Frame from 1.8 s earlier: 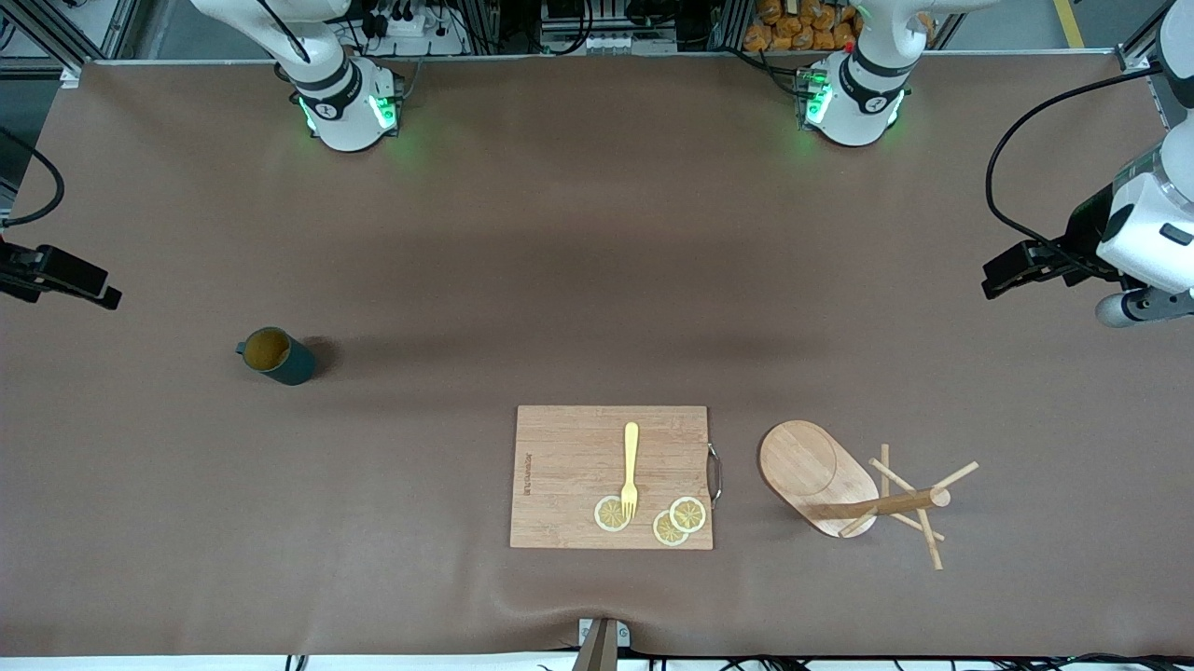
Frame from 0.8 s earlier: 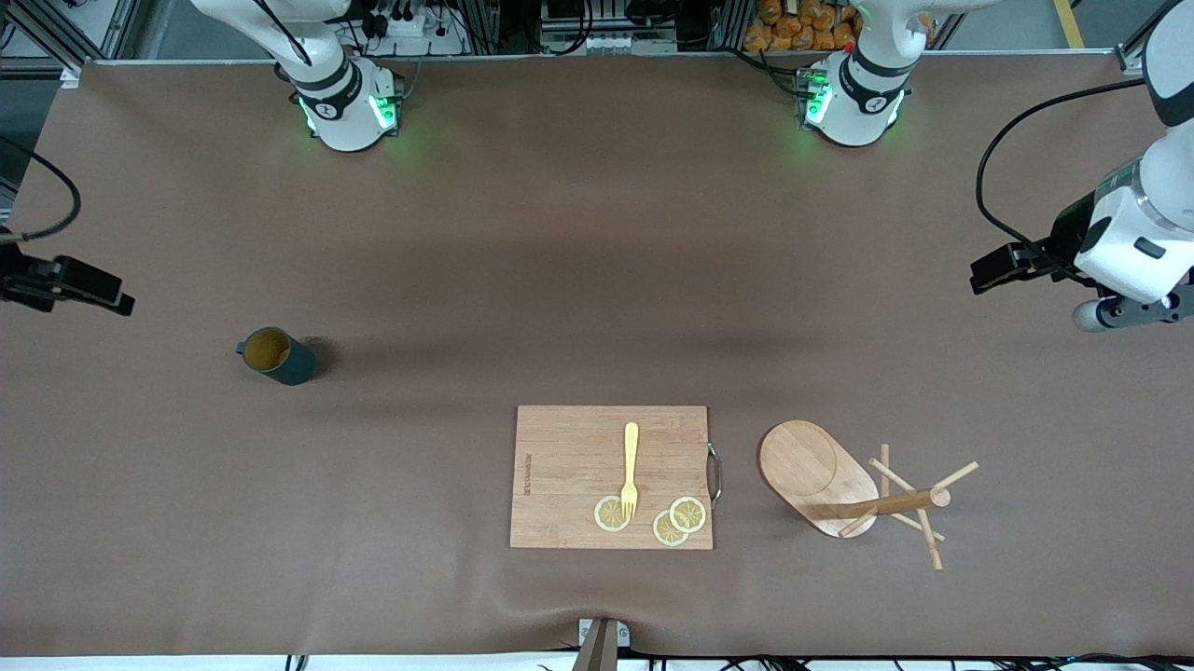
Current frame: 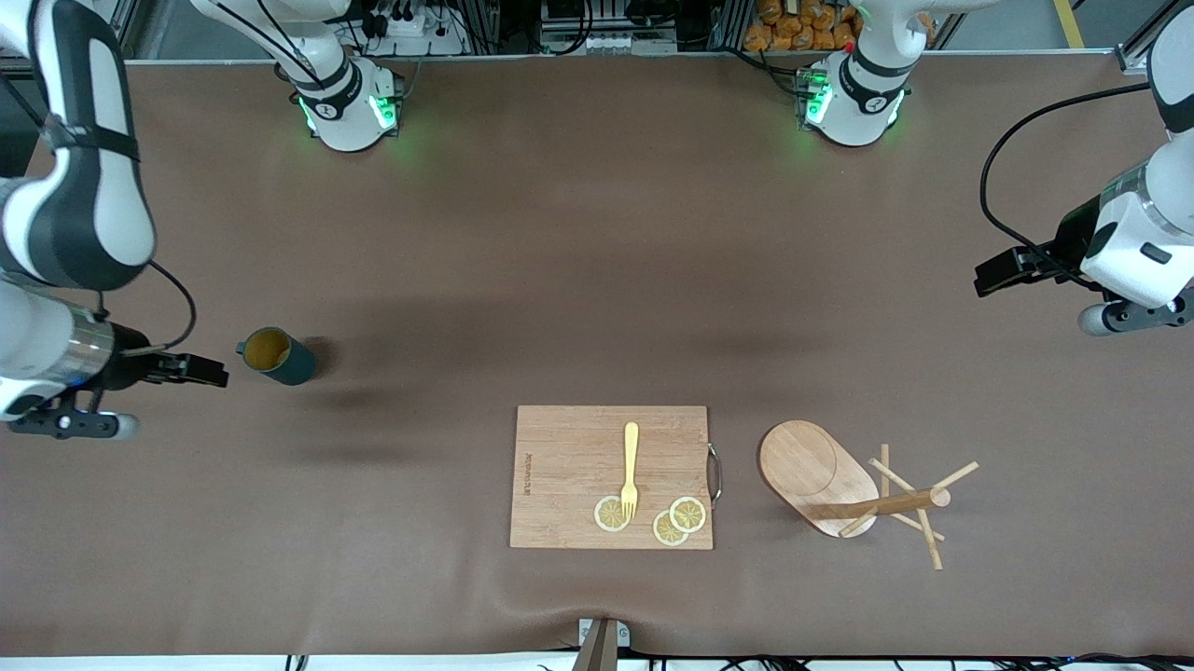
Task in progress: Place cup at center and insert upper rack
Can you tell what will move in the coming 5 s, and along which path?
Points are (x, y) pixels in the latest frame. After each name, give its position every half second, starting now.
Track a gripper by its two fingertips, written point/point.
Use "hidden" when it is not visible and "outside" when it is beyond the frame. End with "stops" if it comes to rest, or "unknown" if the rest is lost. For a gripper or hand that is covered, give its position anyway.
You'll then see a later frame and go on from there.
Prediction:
dark teal mug: (278, 354) (278, 354) (279, 353) (281, 351) (283, 350) (284, 350) (284, 350) (284, 350) (284, 350) (279, 364) (335, 357)
robot's right gripper: (165, 377)/(224, 380) (215, 378)/(268, 381) (246, 369)/(295, 371) (255, 363)/(304, 364) (261, 360)/(309, 361) (259, 350)/(308, 351) (263, 334)/(312, 334) (278, 340)/(312, 340) (294, 340)/(296, 340) (285, 353)/(288, 353) (323, 358)/(326, 357)

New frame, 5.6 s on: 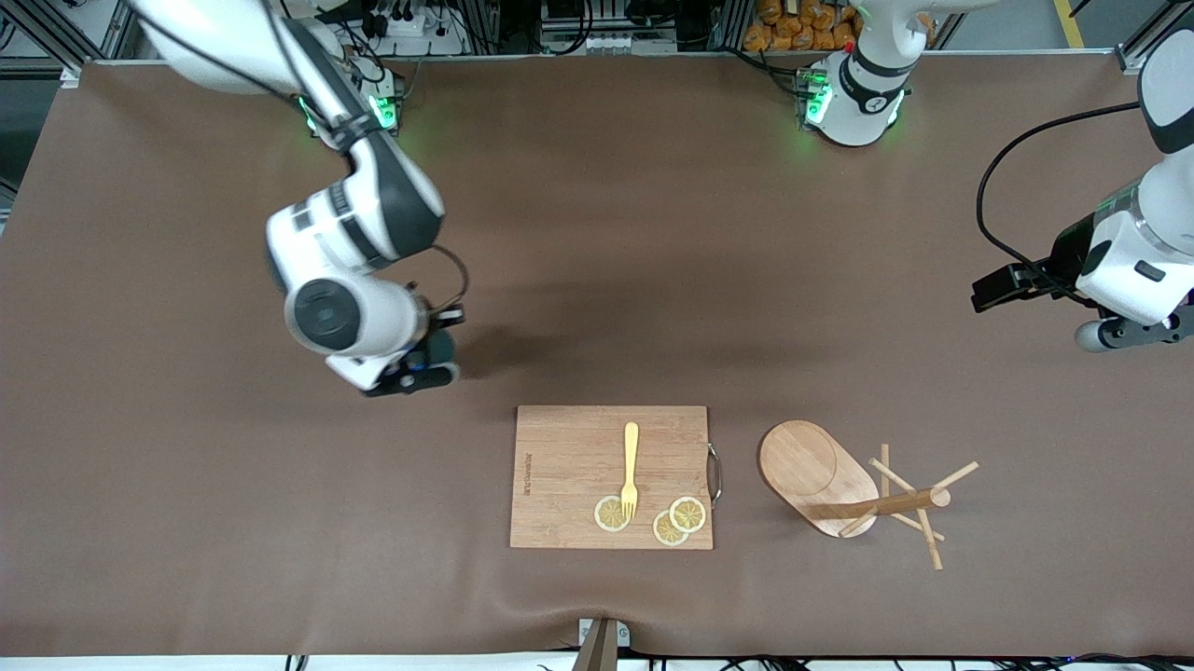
dark teal mug: (422, 341) hidden hidden hidden hidden hidden hidden (591, 254) stops
robot's left gripper: (977, 307)/(1047, 294) (976, 311)/(1046, 299) (969, 318)/(1038, 305) (939, 326)/(1002, 303) (874, 318)/(931, 285) (834, 309)/(888, 272) (805, 301)/(858, 262) (760, 289)/(811, 249) (693, 278)/(737, 232) (611, 271)/(645, 223) (546, 249)/(572, 204)
robot's right gripper: (438, 319)/(440, 319) (531, 272)/(533, 271) (591, 237)/(593, 237) (611, 227)/(613, 227) (610, 232)/(612, 232) (603, 239)/(613, 239) (577, 260)/(626, 258) (482, 265)/(541, 267) (235, 284)/(302, 282) (93, 325)/(172, 321) (56, 341)/(136, 335)

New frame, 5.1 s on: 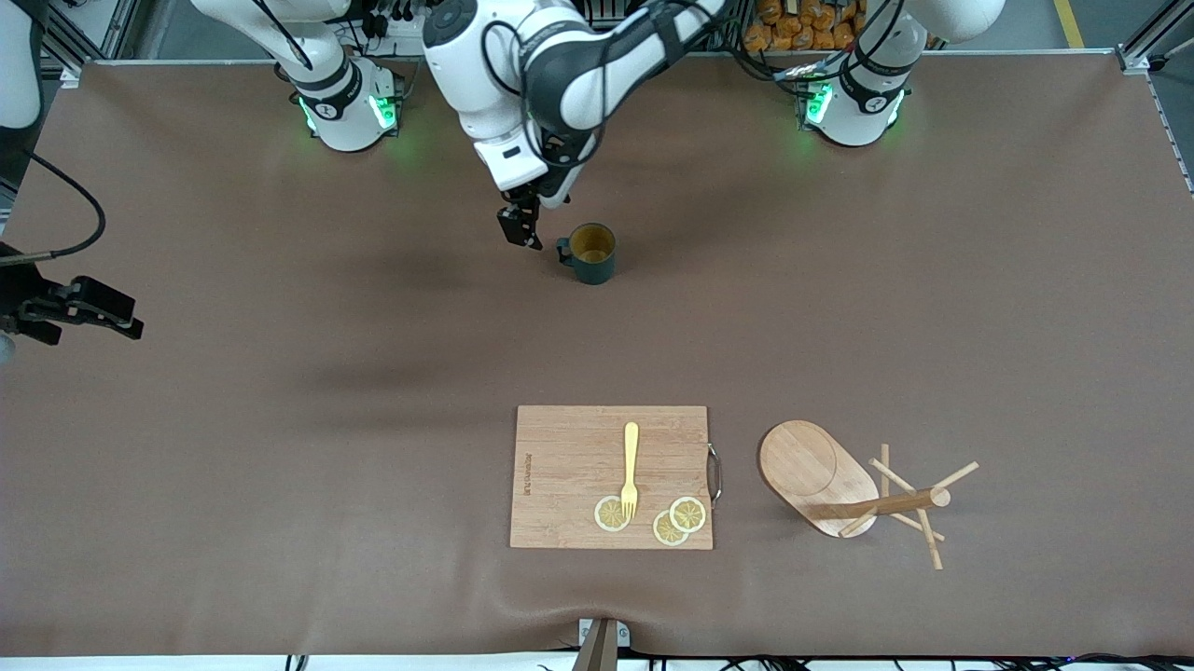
dark teal mug: (591, 254) (591, 254) (591, 254) (591, 254) (591, 254) (587, 254) (580, 255) (588, 266) (626, 298) (675, 338) (724, 377)
robot's left gripper: (536, 244)/(561, 200) (532, 243)/(556, 204) (540, 254)/(563, 216) (550, 261)/(572, 224) (561, 258)/(571, 240) (562, 255)/(567, 247) (542, 251)/(547, 242) (542, 264)/(548, 254) (582, 283)/(589, 271) (620, 326)/(627, 314) (682, 365)/(689, 352)
robot's right gripper: (61, 337)/(137, 332) (58, 316)/(133, 311) (89, 319)/(161, 312) (87, 323)/(159, 317) (79, 321)/(153, 316) (101, 320)/(174, 315) (99, 315)/(169, 316) (95, 309)/(165, 313) (80, 308)/(151, 314) (76, 308)/(148, 314) (67, 308)/(139, 315)

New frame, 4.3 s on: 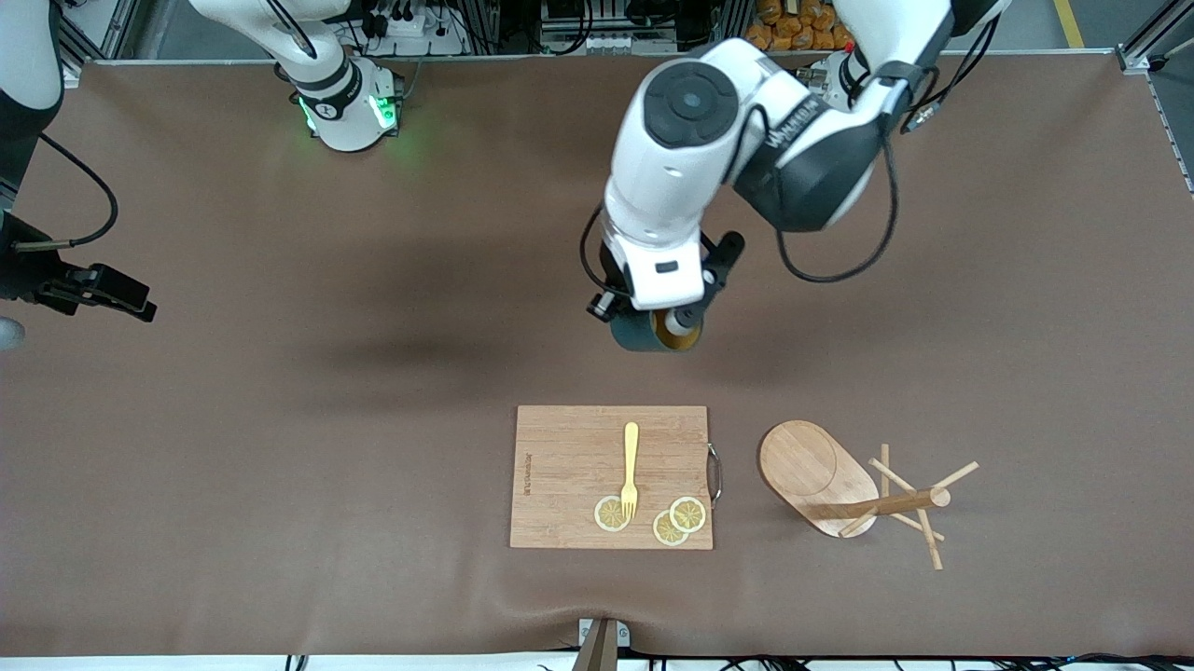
dark teal mug: (655, 322) (703, 361) (763, 402) (808, 430) (831, 443) (839, 427) (848, 432) (858, 438) (871, 445) (885, 451) (891, 461)
robot's left gripper: (608, 307)/(616, 296) (655, 352)/(662, 340) (743, 386)/(747, 371) (799, 415)/(799, 400) (834, 427)/(833, 413) (845, 408)/(845, 396) (856, 412)/(856, 402) (867, 420)/(867, 410) (882, 424)/(881, 414) (901, 430)/(898, 421) (907, 437)/(903, 428)
robot's right gripper: (78, 308)/(149, 314) (72, 308)/(143, 314) (63, 308)/(136, 315) (63, 308)/(135, 315) (61, 308)/(133, 315) (60, 308)/(133, 315) (60, 308)/(133, 315) (50, 307)/(123, 315) stops

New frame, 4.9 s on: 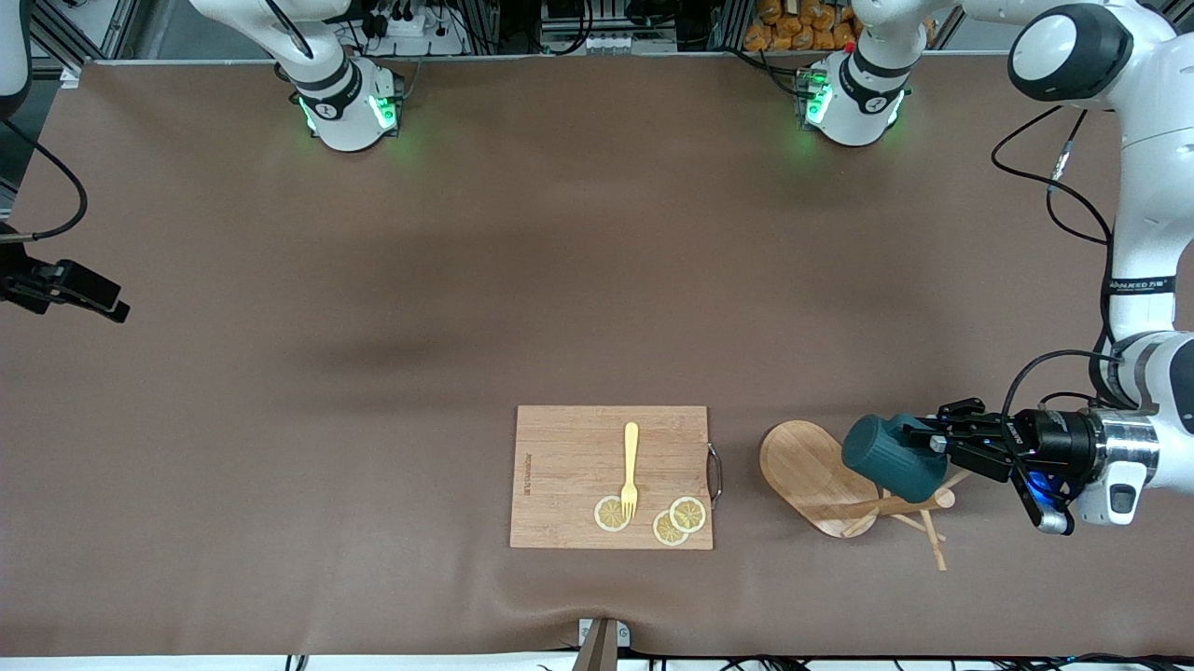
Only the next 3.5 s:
dark teal mug: (895, 457) (869, 479) (868, 479) (868, 478) stops
robot's left gripper: (908, 437)/(905, 427) (913, 447)/(904, 423) (936, 461)/(915, 416) (953, 453)/(941, 413) (914, 411)/(942, 384) (920, 356)/(976, 336) (953, 271)/(1030, 258) (939, 223)/(1015, 213)
robot's right gripper: (49, 307)/(122, 315) (49, 307)/(121, 315) (48, 307)/(120, 315) (46, 307)/(119, 315) (50, 295)/(122, 303) (66, 267)/(140, 269) (104, 266)/(177, 263) (104, 267)/(178, 264)

